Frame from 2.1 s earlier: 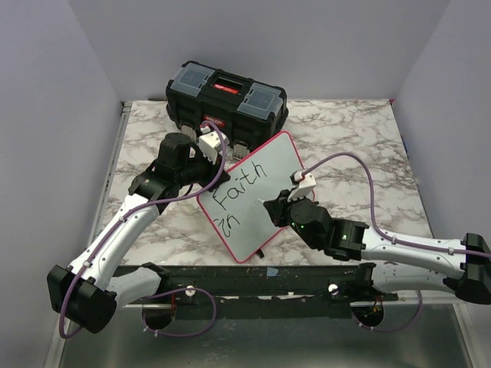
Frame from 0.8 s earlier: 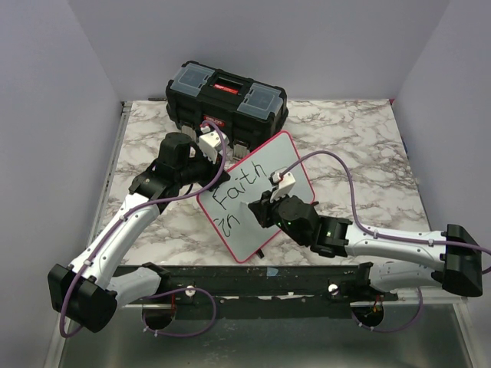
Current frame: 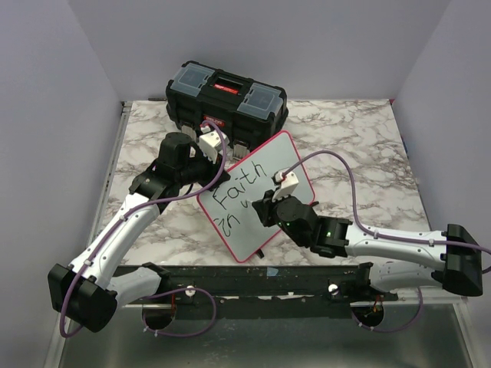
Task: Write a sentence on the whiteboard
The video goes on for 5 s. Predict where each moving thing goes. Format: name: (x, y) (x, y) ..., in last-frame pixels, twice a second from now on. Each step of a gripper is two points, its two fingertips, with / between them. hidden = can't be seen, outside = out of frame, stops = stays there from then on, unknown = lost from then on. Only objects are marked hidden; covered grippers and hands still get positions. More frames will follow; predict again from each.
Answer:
white marker pen: (261, 209) (259, 204) (260, 209) (264, 218) (261, 220) (260, 214) (268, 208) (266, 207) (265, 208) (268, 212) (265, 205)
robot's right gripper: (255, 201)/(257, 201) (253, 197)/(255, 196) (254, 202)/(256, 201) (259, 213)/(261, 212) (255, 216)/(257, 215) (252, 209)/(254, 208) (262, 205)/(264, 205) (258, 200)/(260, 199) (258, 203)/(260, 202) (262, 205)/(264, 205) (258, 198)/(260, 197)

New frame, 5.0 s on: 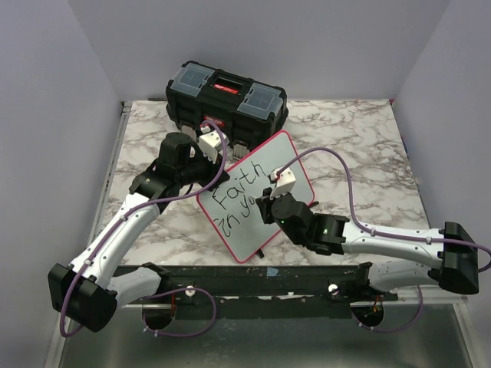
robot's right gripper: (258, 198)/(261, 197) (257, 199)/(259, 198) (259, 200)/(261, 199) (264, 194)/(266, 193) (262, 195)/(265, 194) (263, 197)/(265, 196) (266, 202)/(268, 201) (268, 201)/(270, 200) (264, 193)/(267, 192) stops

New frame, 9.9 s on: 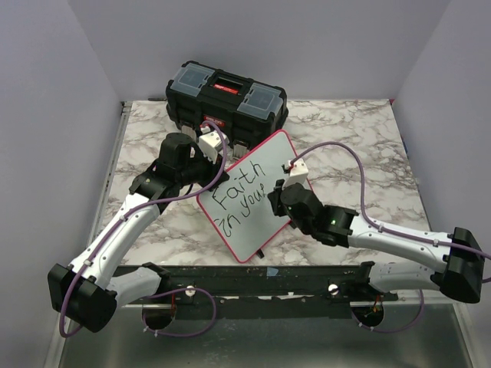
white marker pen: (276, 199) (275, 192) (285, 186) (294, 188) (297, 190) (293, 189) (288, 190) (284, 190) (283, 191) stops
robot's right gripper: (271, 194)/(273, 193) (270, 186)/(272, 186) (275, 183)/(277, 182) (293, 182)/(296, 181) (290, 183)/(293, 182) (287, 182)/(289, 182) (282, 184)/(284, 183) (277, 184)/(279, 184) (275, 186)/(277, 185) (279, 186)/(281, 186) (279, 189)/(281, 188)

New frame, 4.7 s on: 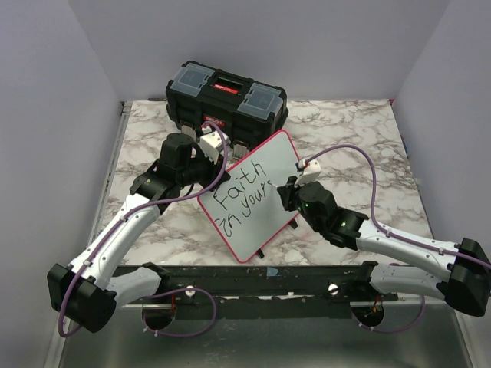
white marker pen: (285, 193) (285, 195) (282, 195) (287, 191) (287, 192) (288, 191) (286, 186) (285, 188) (286, 191) (289, 191) (290, 181)
robot's right gripper: (280, 187)/(282, 186) (278, 190)/(280, 190) (275, 191)/(277, 190) (282, 183)/(284, 183) (281, 185)/(283, 185) (283, 185)/(285, 184) (281, 180)/(283, 179) (278, 182)/(281, 182) (279, 187)/(281, 186) (285, 188)/(287, 187) (288, 175)/(290, 174)

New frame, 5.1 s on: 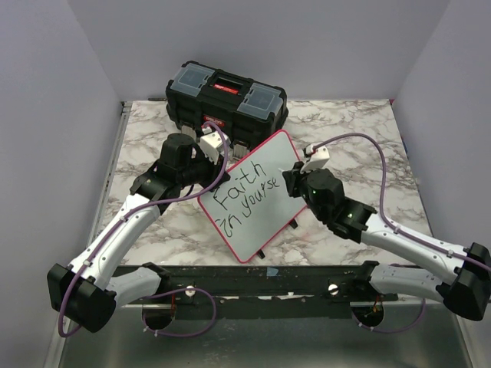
white marker pen: (291, 179) (287, 176) (289, 183) (292, 187) (295, 184) (296, 178) (294, 175) (292, 175) (292, 178) (294, 185) (296, 187)
robot's right gripper: (286, 172)/(288, 171) (282, 170)/(284, 170) (282, 178)/(285, 177) (285, 183)/(288, 183) (289, 181)/(291, 180) (291, 168)/(293, 168) (291, 168)/(293, 167) (286, 169)/(288, 169) (285, 173)/(287, 172) (288, 180)/(290, 180) (291, 189)/(293, 189)

